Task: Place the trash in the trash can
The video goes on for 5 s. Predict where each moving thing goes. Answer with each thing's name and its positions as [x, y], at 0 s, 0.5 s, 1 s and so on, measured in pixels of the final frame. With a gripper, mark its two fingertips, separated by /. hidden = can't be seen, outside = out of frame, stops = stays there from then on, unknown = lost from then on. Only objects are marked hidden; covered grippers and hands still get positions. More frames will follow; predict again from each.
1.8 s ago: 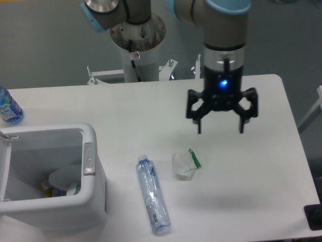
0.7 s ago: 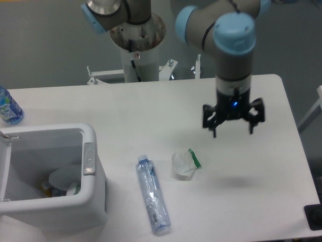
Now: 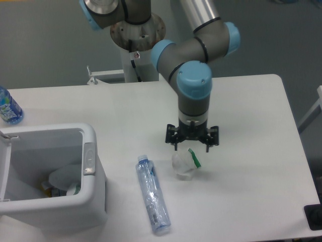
white and green plastic wrapper: [185, 164] [185, 164] [188, 165] [192, 167] [202, 172] [150, 170] [81, 167] [57, 181] [59, 184] stops
gripper: [206, 149]/[177, 148] [187, 157]/[160, 152] [181, 157]/[170, 155] [179, 158]/[177, 157] [202, 158]/[200, 158] [183, 150]/[181, 150] [74, 145]/[70, 144] [53, 136]/[5, 123] [144, 151]/[101, 148] [221, 184]/[186, 189] [218, 206]/[186, 208]

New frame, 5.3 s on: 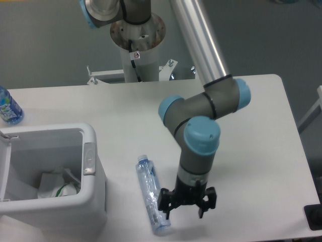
clear plastic bottle: [153, 196] [153, 194] [152, 196] [153, 197] [161, 202] [175, 209] [176, 198] [86, 186] [71, 177] [68, 170] [69, 170]
gripper: [199, 216]/[168, 217] [181, 219]/[151, 219] [169, 218]/[141, 218] [166, 219]/[148, 219] [166, 218]/[150, 219] [190, 227]/[171, 231] [204, 217]/[176, 221] [97, 206]/[66, 205] [54, 204]/[2, 197] [125, 196]/[74, 197] [253, 151]/[210, 165]

